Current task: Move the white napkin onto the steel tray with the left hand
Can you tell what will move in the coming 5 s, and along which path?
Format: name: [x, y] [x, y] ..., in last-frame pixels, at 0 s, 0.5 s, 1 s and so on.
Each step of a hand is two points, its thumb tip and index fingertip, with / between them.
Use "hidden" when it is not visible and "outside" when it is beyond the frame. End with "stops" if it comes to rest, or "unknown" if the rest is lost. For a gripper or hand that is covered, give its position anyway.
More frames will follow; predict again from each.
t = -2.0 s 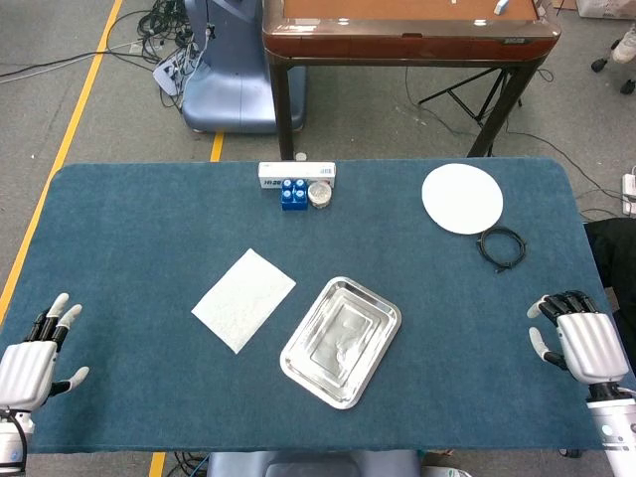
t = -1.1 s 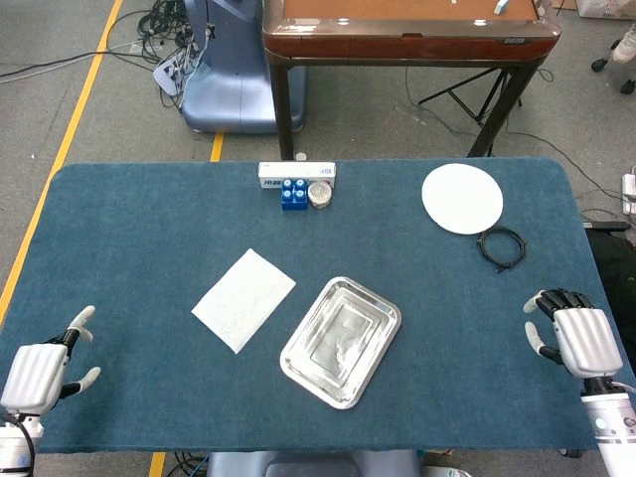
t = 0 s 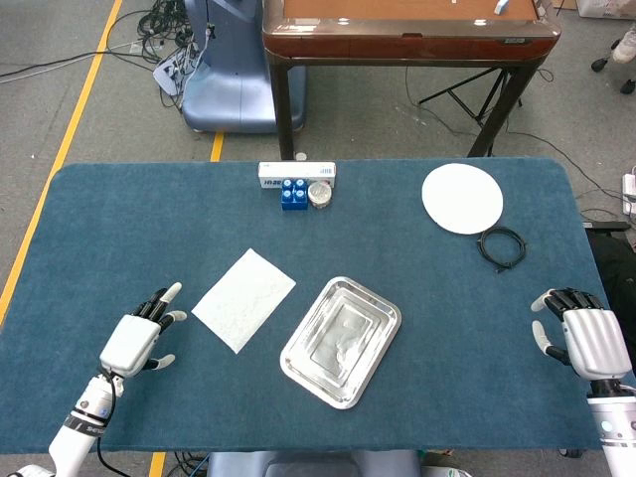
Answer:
left robot hand: [173, 358]/[185, 317] [183, 348]/[191, 316] [192, 346]/[201, 316] [196, 342]/[204, 317] [199, 340]/[205, 317] [202, 338]/[207, 318] [205, 337]/[210, 319] [210, 335]/[213, 320] [213, 331]/[214, 322] [216, 327]/[216, 322] [220, 322]/[220, 319]

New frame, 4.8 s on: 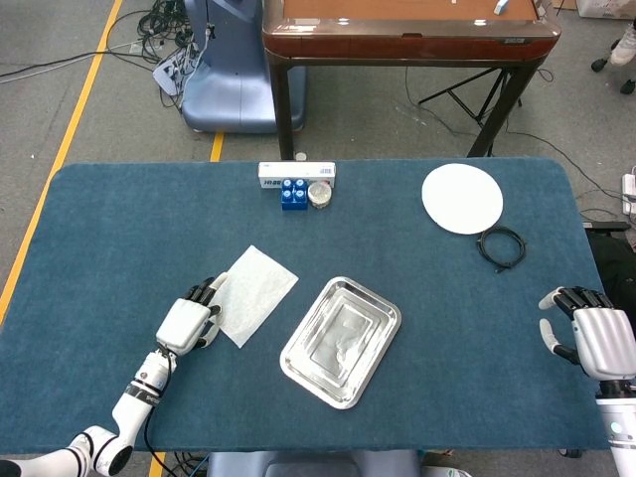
white napkin: [246, 295] [251, 290] [265, 294] [288, 314] [307, 331] [317, 341] [324, 349] [330, 350] [336, 344] [342, 334] [342, 335]
left robot hand: [218, 324]/[218, 321] [223, 319]/[223, 317] [242, 326]/[242, 323] [262, 344]/[263, 340] [280, 361]/[282, 358] [285, 365]/[287, 362] [291, 369]/[293, 366] [298, 372]/[301, 368] [304, 377]/[315, 362] [302, 383]/[328, 350] [294, 383]/[322, 350]
right robot hand: [544, 321]/[542, 307] [544, 321]/[542, 306] [544, 321]/[542, 306] [546, 319]/[545, 305] [554, 315]/[553, 301] [556, 313]/[555, 299] stops

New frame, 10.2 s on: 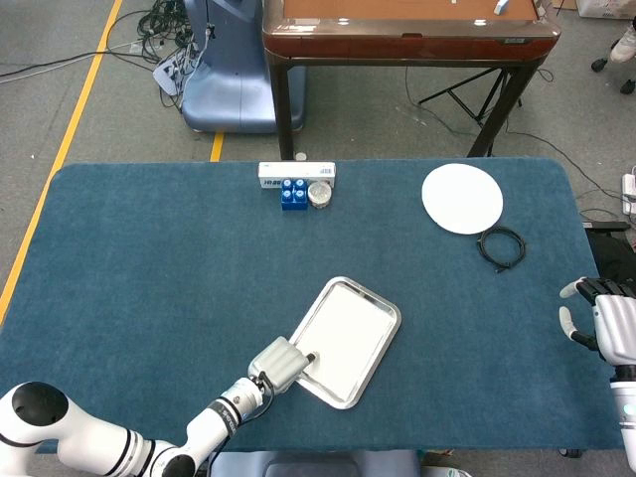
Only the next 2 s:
left robot hand: [299, 377]/[318, 355] [294, 370]/[316, 345] [253, 333]/[275, 307] [155, 315]/[167, 278] [88, 350]/[94, 311]
right robot hand: [563, 308]/[562, 295] [563, 308]/[562, 295] [560, 309]/[560, 296] [558, 311]/[556, 298] [545, 321]/[549, 302]

